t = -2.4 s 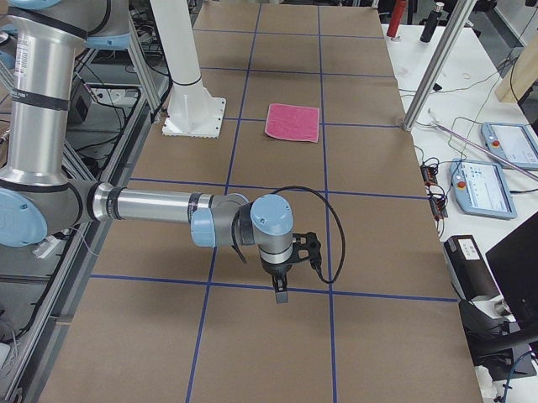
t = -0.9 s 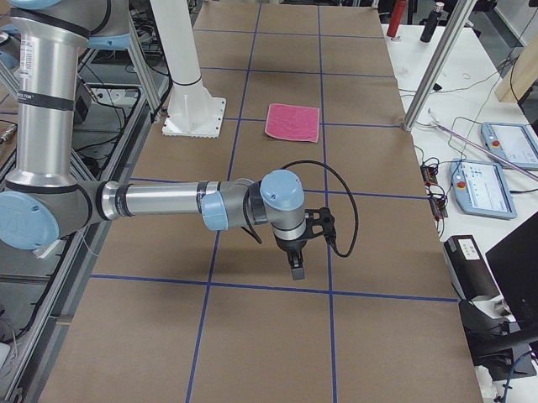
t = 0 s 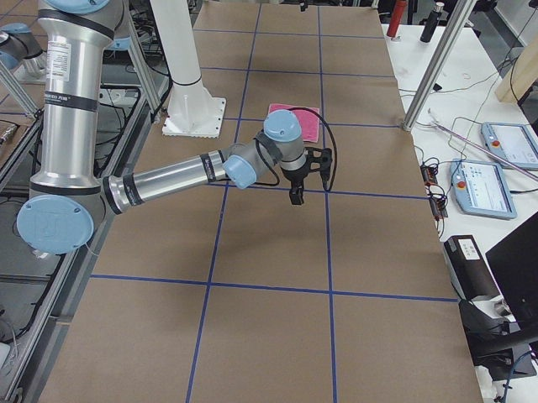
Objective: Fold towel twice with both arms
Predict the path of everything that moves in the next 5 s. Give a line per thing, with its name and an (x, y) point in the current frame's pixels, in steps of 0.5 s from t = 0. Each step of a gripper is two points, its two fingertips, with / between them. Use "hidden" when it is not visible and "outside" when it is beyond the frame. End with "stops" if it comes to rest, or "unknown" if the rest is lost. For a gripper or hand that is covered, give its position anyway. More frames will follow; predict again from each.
robot's left gripper: (305, 12)/(302, 15) (297, 35)/(298, 37) (290, 57)/(294, 59) (280, 75)/(285, 77) (274, 87)/(280, 89) (274, 88)/(279, 90) (274, 88)/(279, 90) (274, 88)/(279, 90) (274, 88)/(279, 90) (273, 91)/(278, 94) (274, 97)/(279, 99)
robot's right gripper: (304, 177)/(301, 202) (297, 151)/(288, 172) (293, 136)/(281, 154) (287, 128)/(275, 141) (281, 122)/(271, 132) (271, 126)/(263, 133) (269, 130)/(264, 134) (268, 131)/(264, 135) (267, 132)/(266, 133) stops

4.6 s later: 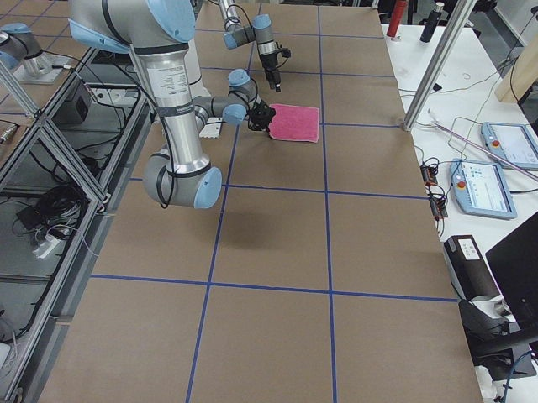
robot's left gripper: (273, 92)/(278, 95) (274, 98)/(279, 100) (275, 102)/(280, 106) (276, 105)/(281, 108) (276, 107)/(281, 110) (277, 108)/(282, 111) (277, 108)/(282, 110) (276, 107)/(281, 110) (273, 107)/(277, 110) (274, 106)/(279, 109) (278, 105)/(282, 109)

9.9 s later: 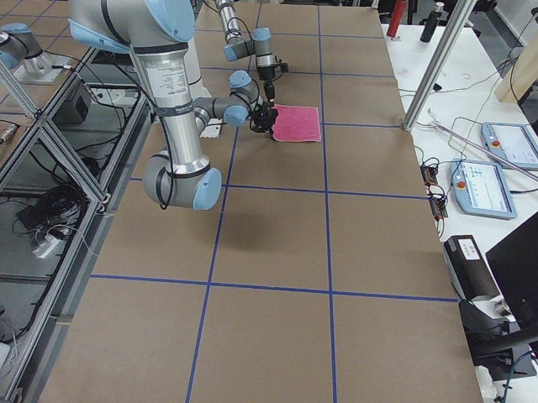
robot's left gripper: (270, 108)/(272, 110) (268, 110)/(269, 111) (268, 110)/(268, 111) (268, 110)/(268, 110) (268, 110)/(269, 110) (269, 110)/(269, 110) (268, 107)/(268, 107) (267, 101)/(267, 101) (275, 98)/(275, 98) (287, 98)/(287, 98) (292, 100)/(292, 100)
robot's right gripper: (272, 133)/(272, 133) (272, 133)/(272, 133) (272, 133)/(272, 133) (273, 133)/(273, 133) (273, 134)/(273, 134) (273, 134)/(273, 134) (274, 132)/(274, 132) (271, 125)/(271, 125) (274, 126)/(274, 126) (286, 124)/(286, 124) (298, 125)/(298, 125)

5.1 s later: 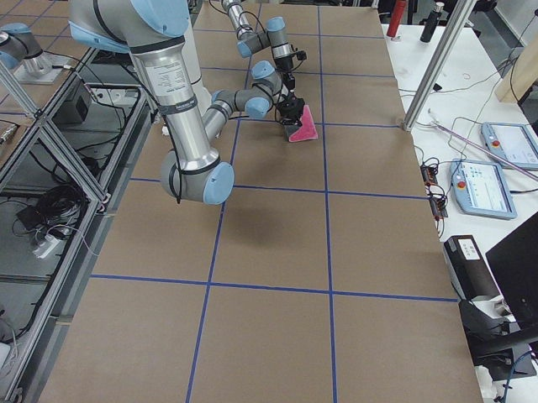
robot's left gripper: (292, 100)/(293, 101) (295, 103)/(295, 103) (298, 102)/(298, 102) (299, 103)/(299, 103) (299, 104)/(299, 104) (300, 105)/(300, 105) (300, 105)/(300, 106) (299, 101)/(304, 103) (297, 99)/(303, 102) (295, 100)/(303, 102) (289, 105)/(298, 106)
robot's right gripper: (301, 126)/(301, 126) (307, 127)/(307, 127) (312, 125)/(312, 125) (313, 125)/(313, 125) (314, 125)/(314, 125) (315, 127)/(315, 127) (317, 129)/(317, 129) (324, 122)/(317, 131) (330, 125)/(321, 140) (339, 142)/(336, 159) (350, 170)/(354, 188)

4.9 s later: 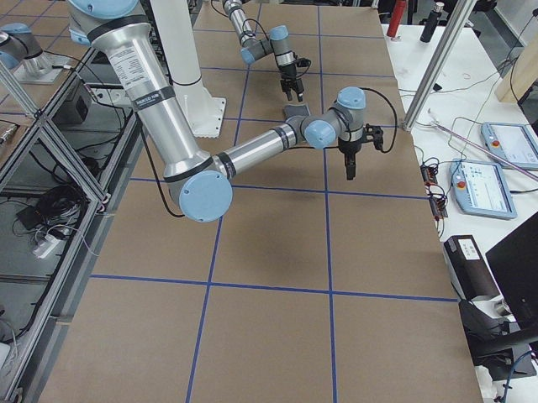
pink and grey towel: (302, 123) (302, 123) (302, 123) (302, 123) (302, 123) (302, 123) (302, 122) (301, 119) (300, 116) (301, 112) (303, 109)
robot's left gripper: (291, 103)/(300, 104) (283, 108)/(292, 109) (282, 110)/(291, 111) (283, 110)/(292, 110) (283, 110)/(292, 110) (284, 110)/(291, 109) (286, 110)/(290, 109) (288, 109)/(288, 109) (291, 102)/(291, 102) (299, 93)/(299, 93) (302, 90)/(302, 90)
robot's right gripper: (348, 161)/(350, 179) (354, 187)/(361, 208) (354, 191)/(361, 212) (355, 190)/(362, 211) (355, 190)/(362, 211) (355, 190)/(362, 211) (355, 190)/(362, 211) (355, 190)/(362, 211) (352, 196)/(359, 218) (338, 229)/(345, 254) (320, 260)/(325, 289)

